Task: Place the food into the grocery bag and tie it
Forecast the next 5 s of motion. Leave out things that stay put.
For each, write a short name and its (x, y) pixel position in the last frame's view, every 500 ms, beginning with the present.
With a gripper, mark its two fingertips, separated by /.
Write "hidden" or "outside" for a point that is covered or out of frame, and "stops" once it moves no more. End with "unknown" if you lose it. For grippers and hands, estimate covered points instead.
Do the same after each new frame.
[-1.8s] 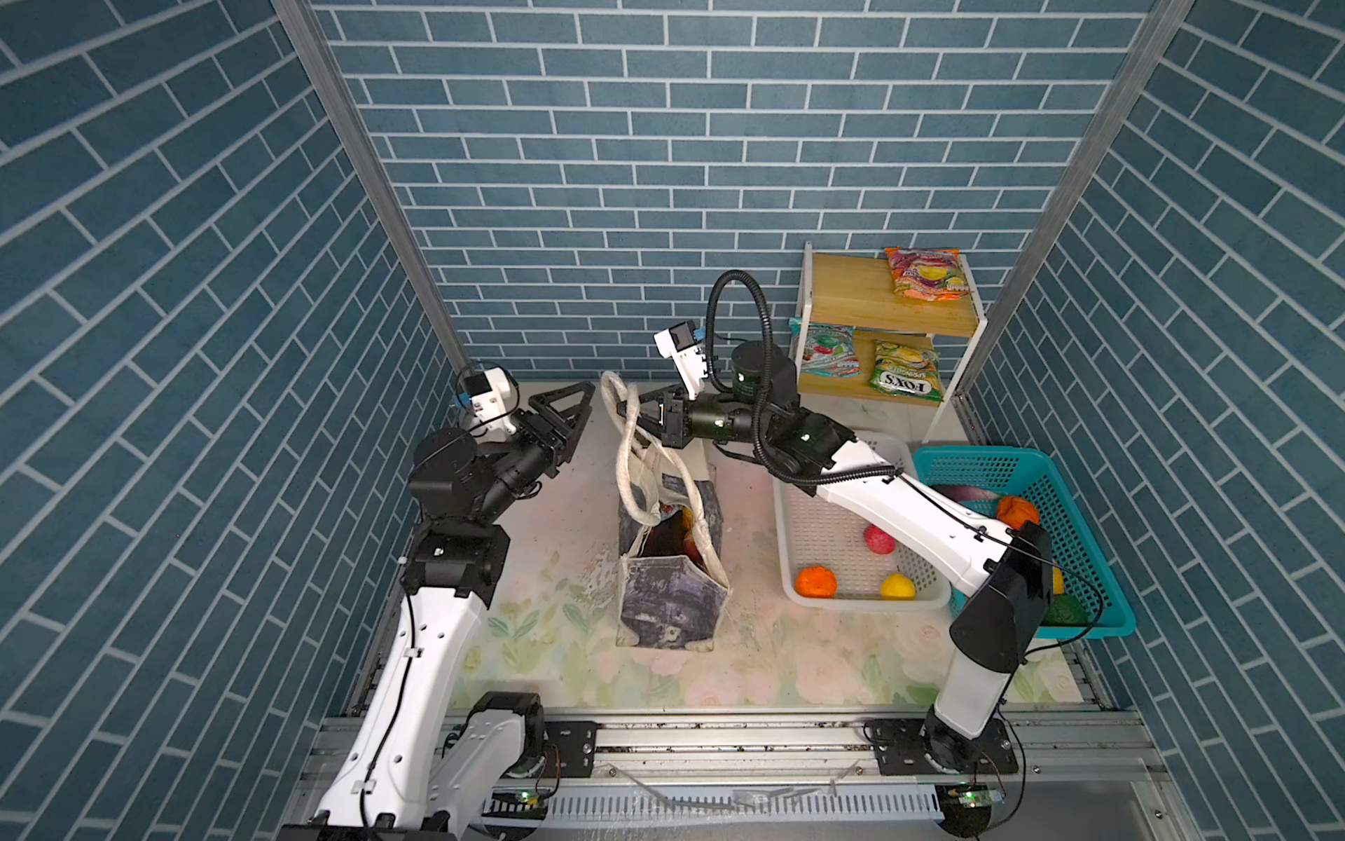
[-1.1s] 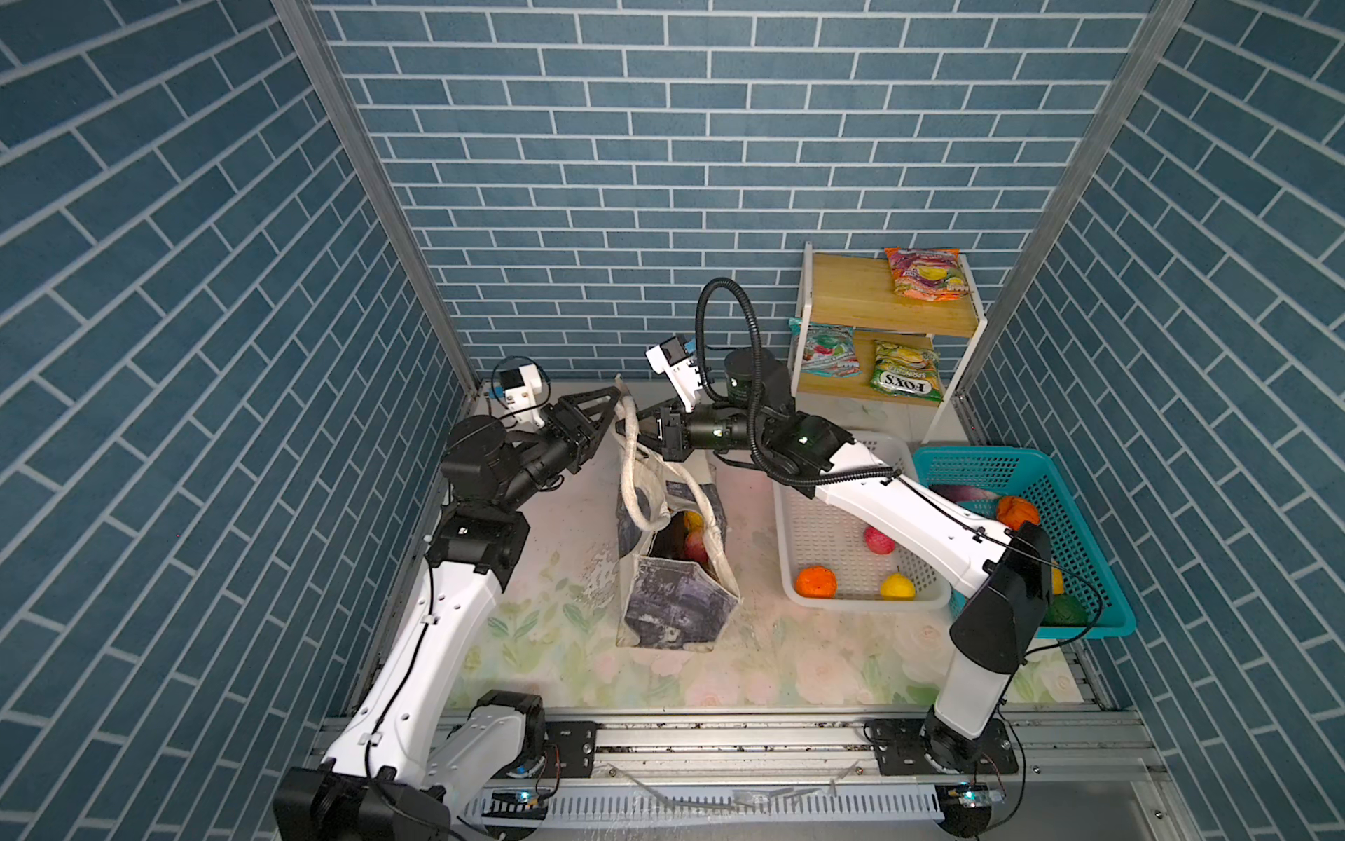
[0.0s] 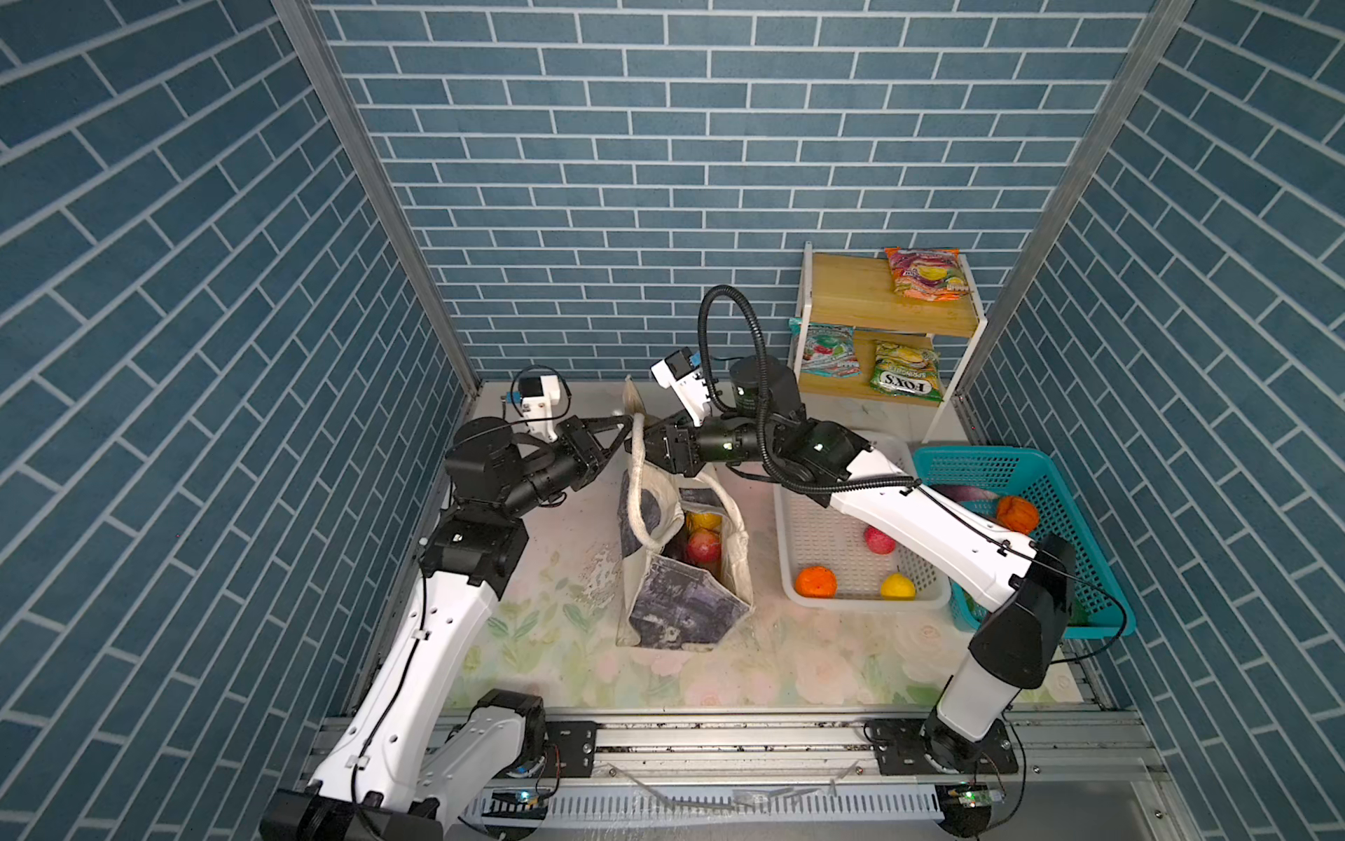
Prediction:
printed canvas tote bag: (679, 549) (685, 551) (684, 545) (683, 540) (684, 536) (686, 535) (685, 534) (677, 534) (666, 528) (656, 532) (651, 540)
left gripper: (635, 416)/(633, 423) (652, 418)/(649, 427) (659, 401)/(657, 410) (666, 384)/(666, 393) (673, 372)/(673, 380) (680, 366)/(680, 375) (684, 365)/(684, 373) (687, 368)/(687, 376) (687, 372)/(687, 381) (672, 391)/(672, 399) (665, 405)/(665, 413)
right gripper: (626, 435)/(628, 448) (652, 425)/(652, 442) (702, 425)/(690, 443) (753, 425)/(729, 445) (771, 428)/(747, 448) (740, 436)/(733, 454) (712, 432)/(714, 453) (693, 429)/(696, 448) (683, 414)/(683, 437) (672, 416)/(675, 439) (667, 429)/(670, 450)

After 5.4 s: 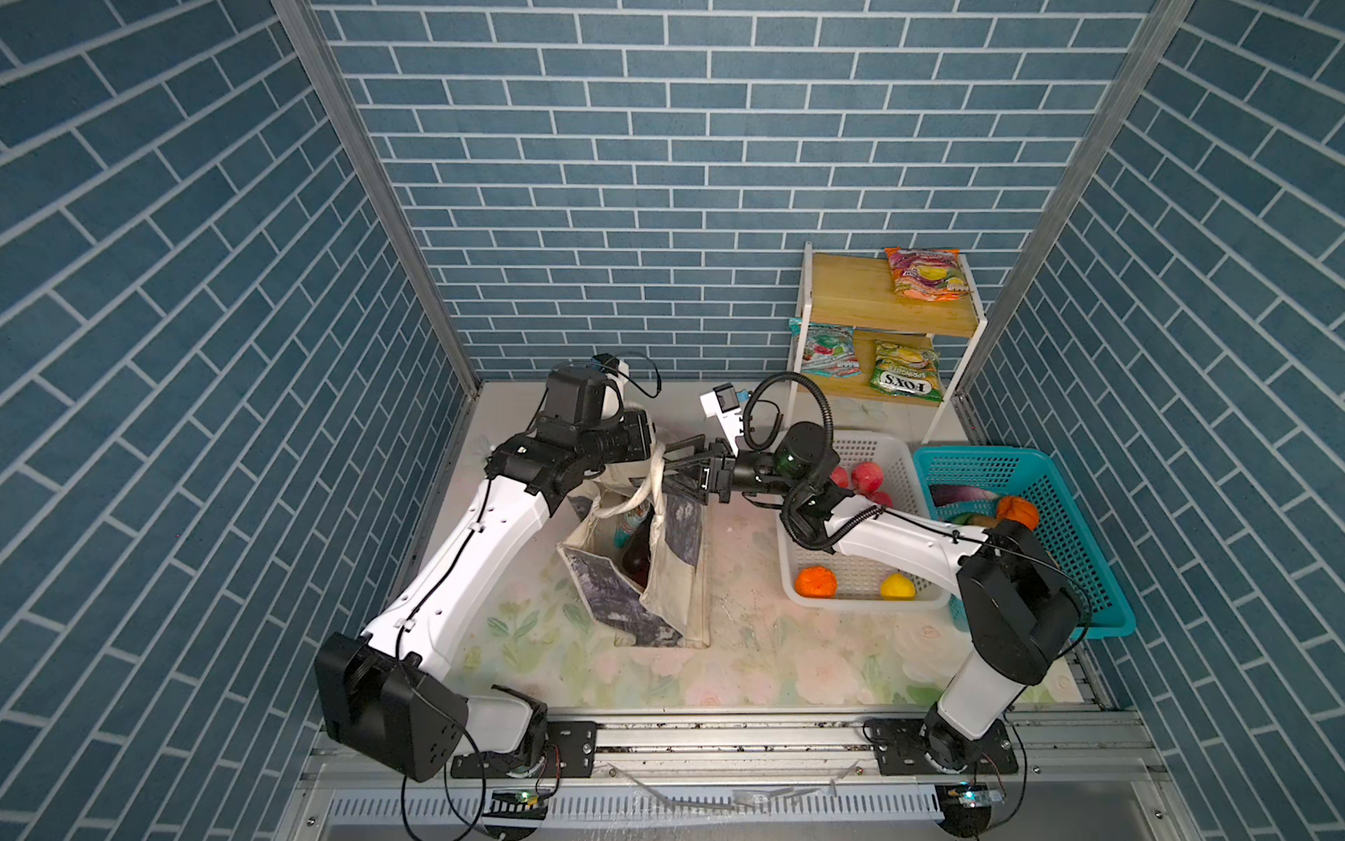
printed canvas tote bag: (643, 553) (645, 553) (647, 551) (648, 548) (651, 545) (655, 546) (663, 540) (671, 535) (687, 536) stops
left gripper: (662, 435)/(662, 444) (662, 431)/(662, 439) (659, 428)/(659, 436) (652, 427)/(652, 435) (644, 432)/(644, 441) (636, 447)/(636, 456) (603, 465)/(603, 473) (570, 482)/(570, 491) (542, 477)/(542, 486) stops
right gripper: (660, 448)/(660, 469) (660, 448)/(660, 465) (661, 445)/(661, 462) (663, 454)/(663, 467) (670, 465)/(670, 473) (687, 465)/(690, 474) (721, 468)/(723, 476) (754, 470)/(756, 479) (788, 486)/(788, 492) (799, 486)/(799, 494) (797, 486)/(799, 492)

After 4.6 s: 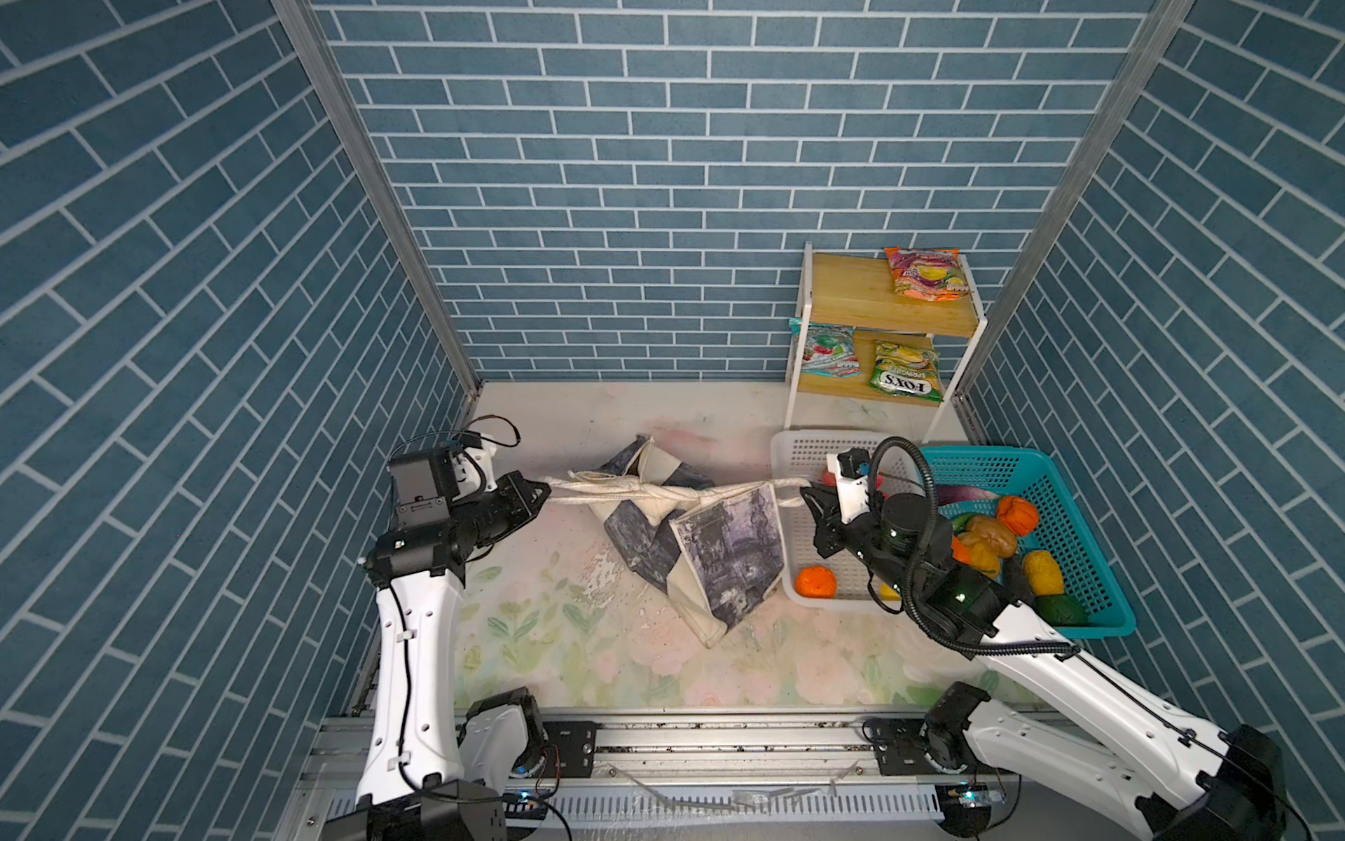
left gripper: (548, 486)/(548, 492) (548, 475)/(548, 484) (563, 448)/(563, 456) (578, 445)/(578, 454) (577, 443)/(577, 451) (561, 458)/(561, 466) (565, 451)/(566, 459) (592, 436)/(596, 447) (556, 474)/(559, 500) (509, 517)/(532, 550) (499, 533)/(531, 562)
right gripper: (801, 486)/(801, 494) (797, 486)/(799, 492) (784, 477)/(784, 486) (772, 474)/(776, 480) (776, 459)/(781, 467) (790, 467)/(792, 473) (788, 463)/(789, 470) (790, 448)/(767, 462) (824, 484)/(794, 481) (866, 488)/(851, 508) (899, 499)/(887, 526)

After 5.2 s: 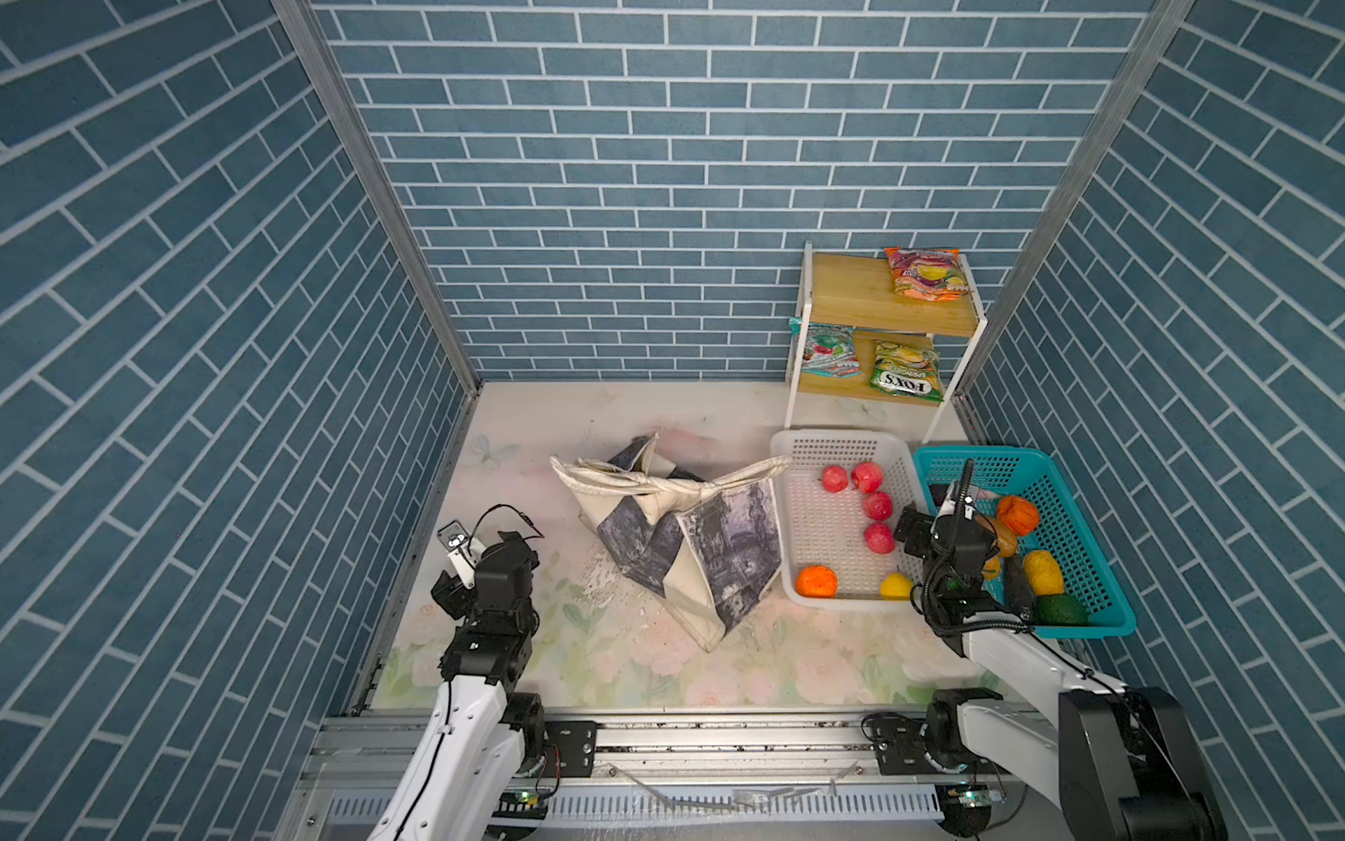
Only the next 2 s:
left gripper: (504, 532)/(538, 557) (525, 521)/(554, 543) (541, 510)/(567, 526) (555, 498)/(579, 508) (569, 486)/(591, 490)
right gripper: (910, 505)/(895, 530) (924, 487)/(906, 516) (921, 479)/(905, 510) (915, 474)/(901, 506) (908, 469)/(897, 502)

